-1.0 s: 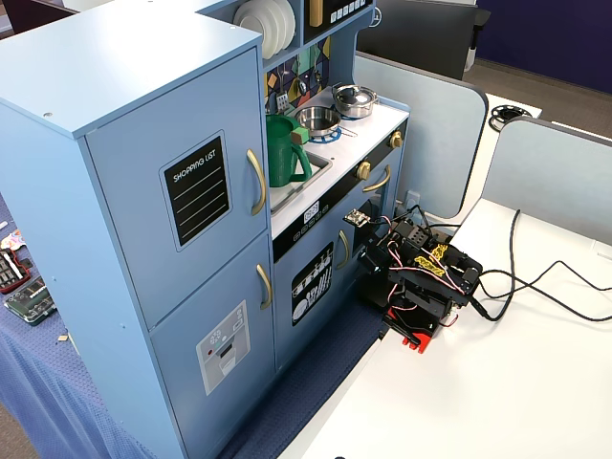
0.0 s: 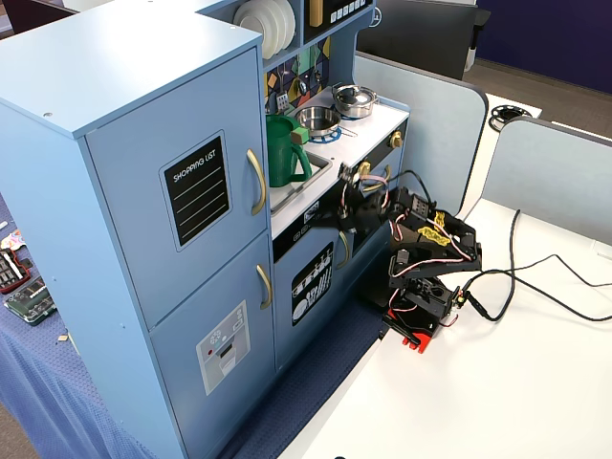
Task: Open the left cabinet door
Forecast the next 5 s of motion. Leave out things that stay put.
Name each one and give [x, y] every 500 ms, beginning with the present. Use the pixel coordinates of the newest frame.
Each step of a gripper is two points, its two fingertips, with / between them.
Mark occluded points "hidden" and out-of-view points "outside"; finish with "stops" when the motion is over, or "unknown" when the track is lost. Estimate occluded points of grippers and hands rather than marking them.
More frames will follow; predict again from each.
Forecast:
blue cabinet door with shopping list: [192, 186] [192, 186] [192, 186] [196, 189] [213, 198] [214, 199] [214, 200] [222, 217] [226, 230] stops
gripper: [309, 218]/[308, 218] [279, 190]/[278, 192] [265, 191]/[264, 198] [253, 201]/[253, 208] [279, 228]/[282, 235] [310, 202]/[311, 206] [289, 193]/[289, 194] [288, 242]/[288, 242] [287, 255]/[287, 255] [305, 231]/[305, 231] [343, 256]/[343, 256]

